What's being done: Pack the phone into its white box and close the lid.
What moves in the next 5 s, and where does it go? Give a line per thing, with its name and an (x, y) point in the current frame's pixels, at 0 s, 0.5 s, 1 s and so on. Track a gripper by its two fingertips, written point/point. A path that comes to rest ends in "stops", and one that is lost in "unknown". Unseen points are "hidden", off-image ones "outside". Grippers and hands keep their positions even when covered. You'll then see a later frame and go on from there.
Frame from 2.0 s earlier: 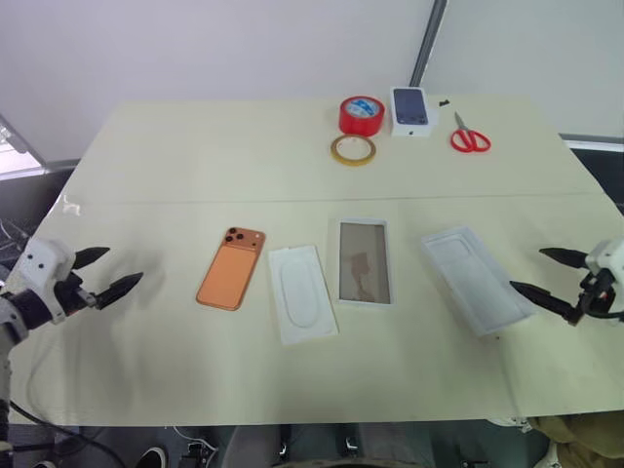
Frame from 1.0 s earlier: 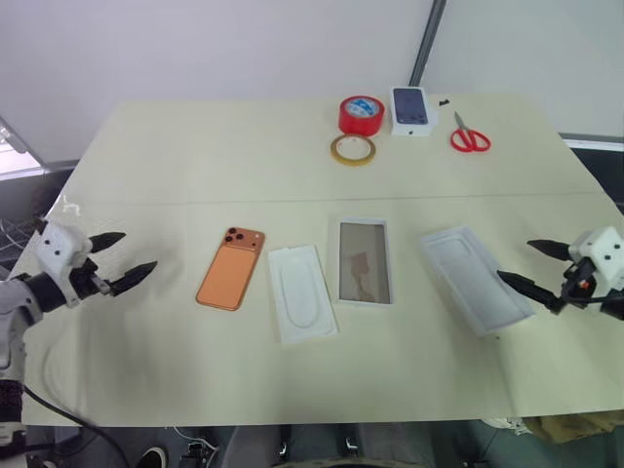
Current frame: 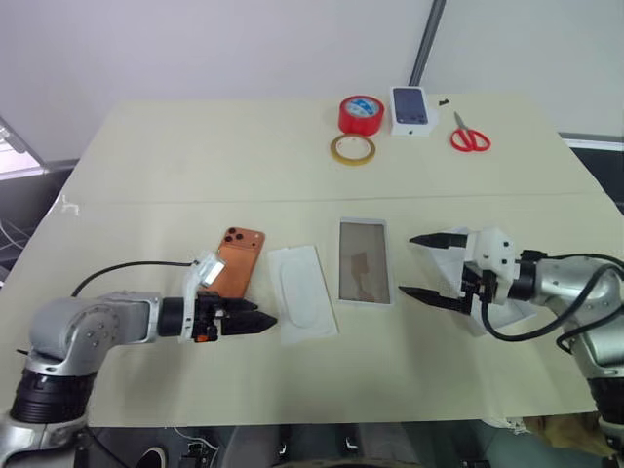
white insert tray: (302, 293) (306, 293) (299, 272) (289, 245) (293, 236) (306, 242) (322, 240) (339, 266) (344, 271) (338, 272) (339, 270)
white box base with brown interior: (364, 262) (369, 263) (369, 263) (369, 263) (366, 262) (346, 266) (344, 270) (342, 270) stops
left gripper: (258, 306)/(278, 321) (287, 309)/(294, 309) (280, 290)/(283, 289) (271, 265)/(273, 264) (274, 257)/(276, 256) (285, 261)/(288, 260) (299, 259)/(302, 258) (318, 275)/(321, 274) (312, 259)/(322, 254) (253, 223)/(275, 242) (243, 216)/(268, 238)
right gripper: (409, 240)/(398, 287) (395, 244)/(386, 292) (384, 258)/(377, 304) (370, 275)/(365, 320) (360, 294)/(357, 311) (341, 305)/(339, 311) (368, 279)/(366, 315) (397, 250)/(388, 289) (388, 240)/(377, 273) (340, 274)/(338, 281) (322, 267)/(322, 269)

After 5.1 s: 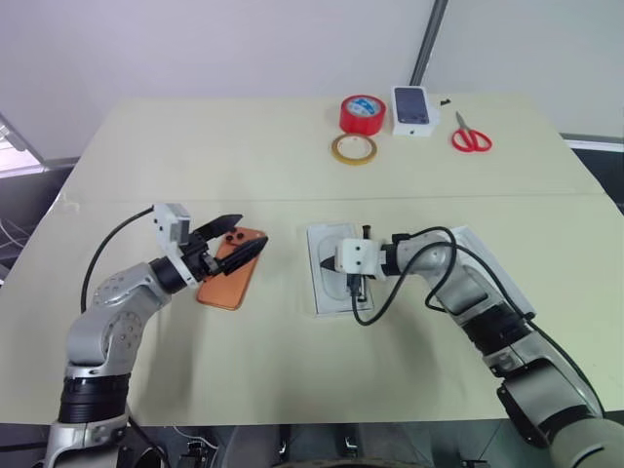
left gripper: (243, 216)/(268, 238) (246, 215)/(271, 237) (245, 219)/(271, 239) (245, 222)/(270, 241) (207, 239)/(228, 242) (211, 261)/(225, 259) (218, 268)/(238, 265) (224, 267)/(245, 263) (224, 271)/(234, 267) (225, 271)/(232, 269) (231, 264)/(237, 260)
right gripper: (320, 263)/(320, 265) (334, 243)/(334, 246) (333, 250)/(333, 252) (325, 249)/(325, 252) (276, 238)/(276, 241) (253, 259)/(253, 262) (248, 259)/(248, 262) (247, 260)/(247, 263) (246, 261)/(246, 264) (253, 255)/(251, 261) (281, 236)/(275, 255)

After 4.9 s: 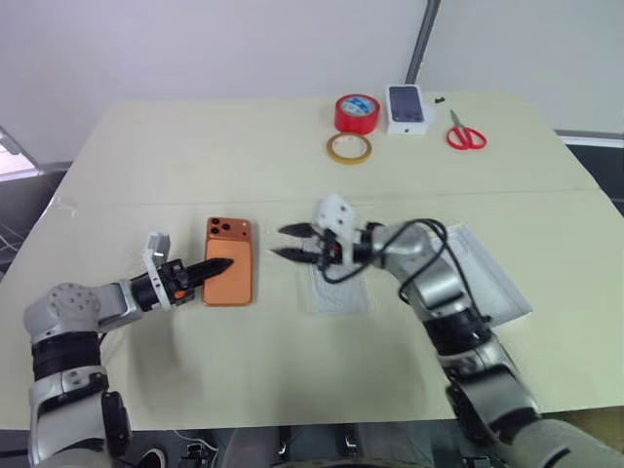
orange phone: (228, 261) (241, 258) (254, 254) (266, 251) (282, 250) (298, 248) (307, 252) (309, 253) (314, 254) (348, 265) (396, 280)
white insert tray: (332, 266) (332, 265) (331, 265) (323, 259) (317, 256) (310, 254) (310, 254) (310, 254) (314, 254) (349, 266) (397, 281)
white box base with brown interior: (332, 267) (332, 266) (331, 266) (323, 260) (317, 257) (310, 255) (310, 254) (311, 254) (315, 255) (349, 267) (397, 282)
white box lid with orange phone picture: (474, 278) (474, 278) (474, 278) (474, 278) (474, 278) (474, 278) (475, 278) (476, 279) (478, 280) (484, 283) (487, 284)
left gripper: (228, 264)/(234, 260) (241, 261)/(247, 257) (254, 258)/(259, 254) (266, 255)/(272, 251) (283, 252)/(289, 248) (300, 248)/(306, 244) (281, 250)/(297, 237) (269, 235)/(275, 231) (278, 247)/(277, 250) (320, 266)/(320, 269) (366, 281)/(366, 284)
right gripper: (277, 230)/(270, 251) (298, 259)/(293, 273) (319, 288)/(317, 296) (327, 292)/(326, 299) (351, 264)/(346, 281) (375, 237)/(366, 264) (372, 235)/(364, 257) (361, 239)/(358, 249) (349, 251)/(349, 253) (374, 263)/(375, 265) (422, 277)/(423, 280)

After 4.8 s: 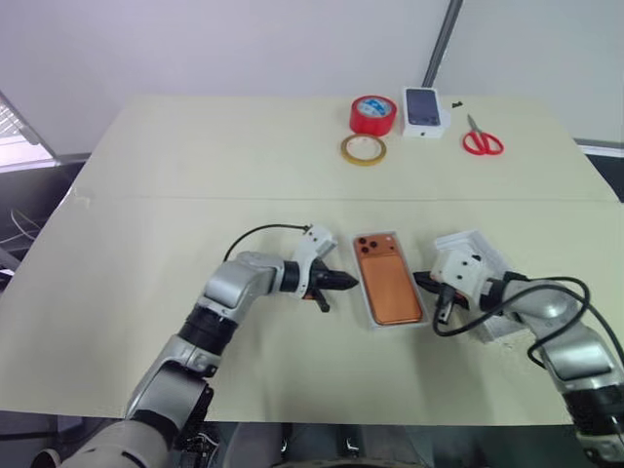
orange phone: (387, 279) (409, 282) (405, 279) (404, 278) (404, 278) (404, 278) (404, 278) (404, 278) (404, 278) (398, 276) (398, 276)
white insert tray: (388, 280) (410, 283) (406, 280) (404, 279) (404, 279) (404, 279) (404, 279) (404, 279) (404, 279) (398, 277) (398, 277)
white box base with brown interior: (388, 281) (411, 284) (406, 281) (404, 280) (404, 280) (404, 280) (404, 280) (404, 280) (404, 280) (399, 278) (399, 278)
white box lid with orange phone picture: (487, 285) (487, 284) (489, 283) (496, 279) (498, 275) (497, 275) (499, 276) (500, 276) (490, 274) (449, 228) (431, 227)
left gripper: (358, 281)/(358, 284) (379, 282)/(379, 284) (372, 269)/(372, 272) (351, 249)/(352, 252) (307, 232)/(316, 254) (284, 241)/(293, 284) (286, 257)/(289, 307) (291, 265)/(293, 316) (293, 262)/(297, 314) (293, 254)/(299, 304) (287, 236)/(298, 282)
right gripper: (412, 274)/(413, 277) (437, 282)/(437, 285) (431, 266)/(431, 269) (431, 256)/(430, 261) (464, 250)/(441, 268) (486, 263)/(453, 286) (488, 276)/(454, 292) (474, 295)/(446, 297) (470, 290)/(467, 291) (438, 231)/(434, 229) (410, 234)/(404, 226)

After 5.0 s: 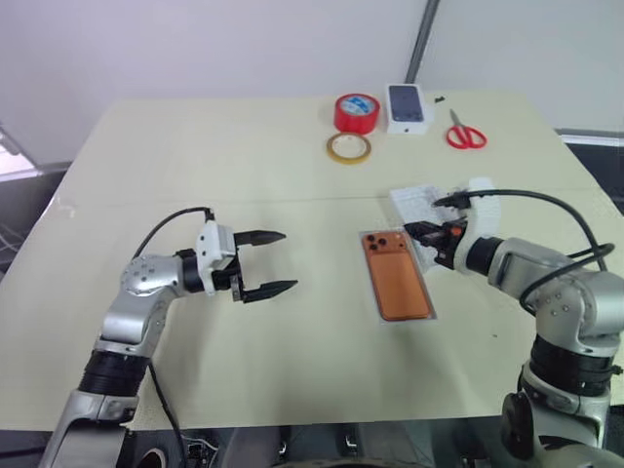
white box lid with orange phone picture: (431, 227) (433, 229) (432, 230) (443, 239) (479, 274) (506, 307) (509, 306) (514, 309) (512, 307) (514, 308) (502, 303)
left gripper: (287, 236)/(298, 282) (289, 244)/(299, 289) (291, 245)/(301, 290) (293, 245)/(303, 290) (294, 243)/(305, 289) (296, 243)/(308, 289) (296, 248)/(305, 296) (293, 250)/(297, 299) (299, 254)/(301, 303) stops
right gripper: (410, 234)/(404, 226) (442, 224)/(417, 257) (445, 247)/(437, 267) (460, 275)/(461, 284) (500, 321)/(500, 328) (528, 358)/(529, 365) (506, 299)/(504, 330) (495, 300)/(472, 318) (501, 312)/(471, 323) (489, 313)/(459, 317) (477, 311)/(462, 316)

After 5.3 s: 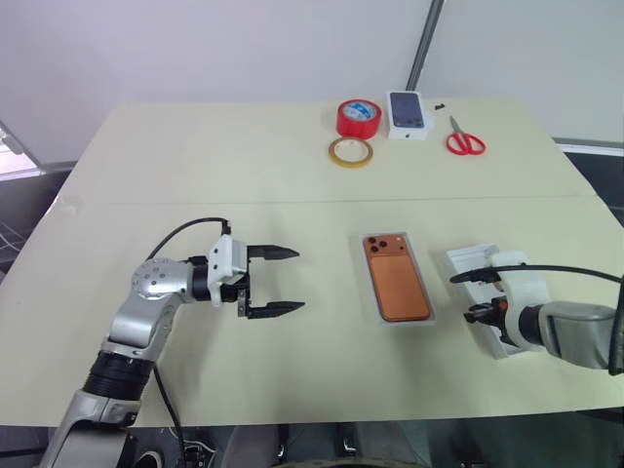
white box base with brown interior: (399, 278) (399, 278) (399, 278) (399, 278) (399, 278) (400, 278) (405, 280) (405, 280) (406, 280) (410, 281) (411, 281)
white box lid with orange phone picture: (495, 300) (485, 251) (407, 185) (349, 223) (353, 265) (366, 266) (388, 267) (400, 272) (405, 276) (412, 276) (412, 276)
left gripper: (300, 254)/(305, 303) (300, 250)/(307, 299) (297, 231)/(310, 276) (298, 214)/(315, 250) (310, 236)/(319, 253) (347, 247)/(348, 250) (373, 244)/(374, 247) (378, 251)/(379, 254) (368, 260)/(368, 263) (377, 276)/(377, 279) (377, 274)/(377, 277)
right gripper: (469, 310)/(464, 315) (461, 260)/(457, 257) (398, 197)/(390, 188) (349, 239)/(341, 232) (352, 274)/(344, 269) (365, 265)/(357, 261) (416, 244)/(402, 243) (463, 234)/(438, 243) (452, 240)/(442, 246) (438, 254)/(437, 257) (438, 256)/(437, 259)

